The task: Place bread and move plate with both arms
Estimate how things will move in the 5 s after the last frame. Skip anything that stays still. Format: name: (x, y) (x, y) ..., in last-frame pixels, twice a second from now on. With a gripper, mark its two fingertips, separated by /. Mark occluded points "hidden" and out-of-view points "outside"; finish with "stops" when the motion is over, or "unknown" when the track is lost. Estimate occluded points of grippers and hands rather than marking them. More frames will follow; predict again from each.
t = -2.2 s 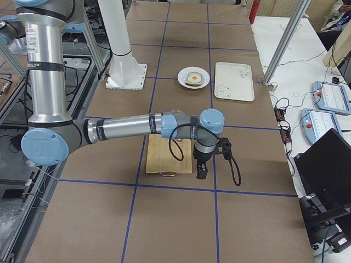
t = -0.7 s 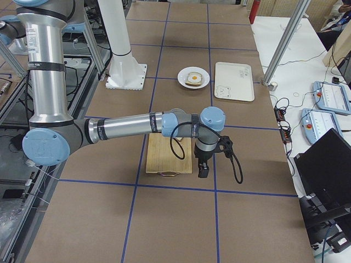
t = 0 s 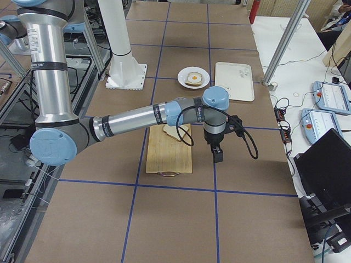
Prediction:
plain bread slice: (176, 131) (176, 131) (176, 131) (176, 131) (176, 131) (176, 131) (176, 131) (176, 131) (176, 130) (176, 126) (177, 123)
robot's right gripper: (210, 145)/(216, 161) (213, 140)/(218, 157) (207, 126)/(207, 142) (193, 124)/(190, 139) (187, 129)/(184, 139) (183, 134)/(180, 144) (181, 136)/(180, 143) (180, 137)/(179, 142) (179, 137)/(179, 139) (180, 132)/(180, 133) (184, 124)/(184, 125)

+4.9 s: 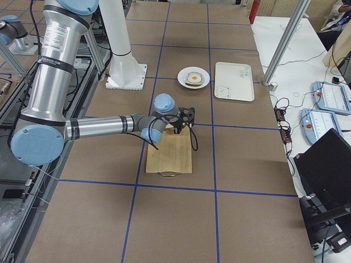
plain bread slice: (177, 123) hidden hidden hidden (207, 66) (207, 67) (207, 67) (206, 70) (203, 74) (199, 75) (195, 75)
robot's right gripper: (182, 127)/(182, 127) (188, 112)/(188, 112) (199, 92)/(199, 93) (207, 73)/(207, 73) (206, 61)/(205, 61) (203, 64)/(203, 64) (205, 63)/(205, 64) (202, 71)/(202, 71) (195, 77)/(195, 77) (188, 77)/(188, 78) (194, 75)/(191, 79)

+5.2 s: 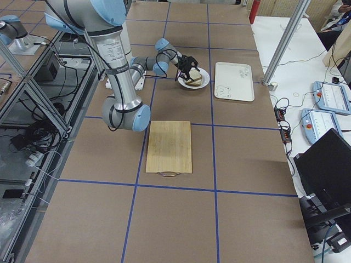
robot's left gripper: outside outside (215, 2)/(214, 5) (209, 23)/(210, 22) (197, 44)/(199, 42) (189, 61)/(191, 59) (187, 70)/(189, 69) (188, 72)/(189, 71) stops
robot's right gripper: (199, 73)/(195, 81) (218, 79)/(213, 90) (233, 107)/(234, 120) (232, 146)/(239, 163) (215, 168)/(220, 187) (208, 167)/(213, 186) stops

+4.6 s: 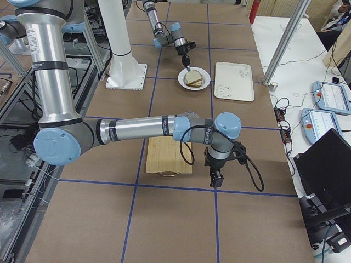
plain bread slice: (193, 77) (193, 76) (207, 74) (223, 71) (238, 69) (240, 73) (238, 76) stops
white round plate: (194, 78) (194, 78) (208, 75) (224, 72) (238, 71) (240, 74) (238, 77) stops
toast with fried egg: (194, 81) (194, 81) (209, 78) (224, 74) (239, 73) (240, 76) (238, 79) stops
robot's left gripper: (188, 73)/(189, 73) (188, 71)/(188, 71) (193, 65)/(193, 65) (211, 62)/(211, 62) (227, 67)/(227, 67) (228, 72)/(228, 71) (219, 70)/(224, 68) (211, 59)/(214, 60) (216, 29)/(215, 34) (214, 2)/(211, 8) outside/(202, 3)

